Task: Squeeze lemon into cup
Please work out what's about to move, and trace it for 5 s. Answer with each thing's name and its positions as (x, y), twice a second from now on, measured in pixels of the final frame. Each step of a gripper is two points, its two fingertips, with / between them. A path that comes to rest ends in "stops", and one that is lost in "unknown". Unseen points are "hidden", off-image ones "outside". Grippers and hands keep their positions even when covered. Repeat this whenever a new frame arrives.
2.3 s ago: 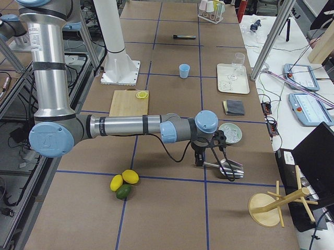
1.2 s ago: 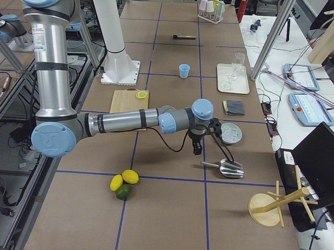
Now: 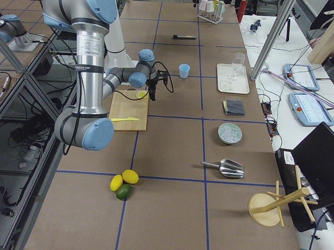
lemon slice: (142, 95) (142, 95) (142, 95) (142, 95) (142, 95) (143, 93) (144, 92) (145, 90) (147, 88) (151, 85) (159, 76)
robot's right gripper: (155, 90)/(154, 100) (143, 87)/(142, 97) (141, 90)/(140, 99) (141, 91)/(140, 100) (141, 92)/(140, 101) (142, 93)/(141, 99) (144, 91)/(143, 97) (145, 89)/(144, 94) (147, 87)/(146, 92) (148, 85)/(148, 88) (154, 75)/(153, 79)

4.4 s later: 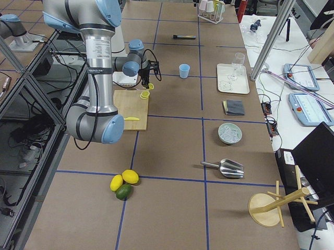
lemon slice: (149, 86) (158, 77) (166, 68) (178, 61) (186, 59) (188, 62) (186, 65) (184, 69) hidden hidden hidden
robot's left gripper: (198, 2)/(195, 6) (198, 2)/(195, 6) (198, 2)/(195, 6) (198, 2)/(195, 6) (198, 3)/(195, 6) (198, 2)/(195, 6) (198, 2)/(195, 6) (198, 2)/(195, 5) (198, 2)/(195, 5) (194, 16)/(193, 20) (191, 29)/(190, 34)
robot's right gripper: (148, 85)/(148, 89) (153, 77)/(152, 81) (162, 67)/(162, 70) (177, 60)/(177, 62) (187, 57)/(187, 60) (187, 61)/(186, 63) (185, 62)/(184, 66) (184, 60)/(183, 67) (184, 59)/(183, 67) (186, 64)/(184, 74) (187, 74)/(185, 84)

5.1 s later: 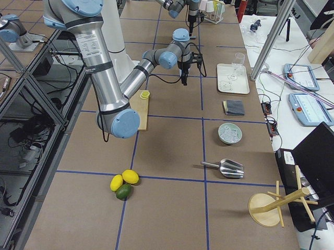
metal muddler with black tip: (184, 37) (184, 37) (185, 36) (186, 36) (188, 39) (189, 42) (191, 45) (192, 47) (191, 52) (190, 56) (189, 58)
robot's left gripper: (191, 31)/(191, 36) (191, 35)/(190, 39) (191, 36)/(190, 38) (193, 34)/(192, 35) (193, 40)/(193, 41) (194, 42)/(193, 43) (198, 39)/(197, 40) (196, 43)/(195, 45) (196, 47)/(195, 48) (195, 52)/(194, 54) (193, 55)/(192, 57)
robot's right gripper: (187, 74)/(185, 85) (186, 74)/(185, 85) (186, 74)/(185, 85) (186, 75)/(184, 86) (186, 79)/(184, 90) (187, 87)/(186, 97) (187, 92)/(187, 103) stops

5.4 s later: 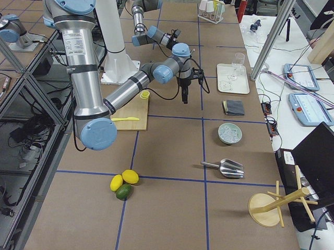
metal muddler with black tip: (188, 59) (188, 50) (189, 41) (187, 37) (184, 34) (181, 31) (182, 33) stops
robot's left gripper: (193, 55)/(192, 57) (192, 45)/(191, 47) (193, 36)/(192, 38) (199, 34)/(198, 36) (197, 29)/(196, 30) (187, 31)/(187, 33) (188, 32)/(188, 34) (189, 33)/(189, 35) (190, 29)/(190, 33) (197, 9)/(195, 13) outside
robot's right gripper: (186, 92)/(186, 103) (186, 92)/(186, 103) (186, 92)/(186, 103) (186, 91)/(186, 103) (187, 92)/(186, 103) (187, 93)/(186, 104) (186, 93)/(186, 104) (186, 93)/(186, 104) (187, 93)/(186, 104) (190, 106)/(191, 119) (191, 133)/(193, 148)

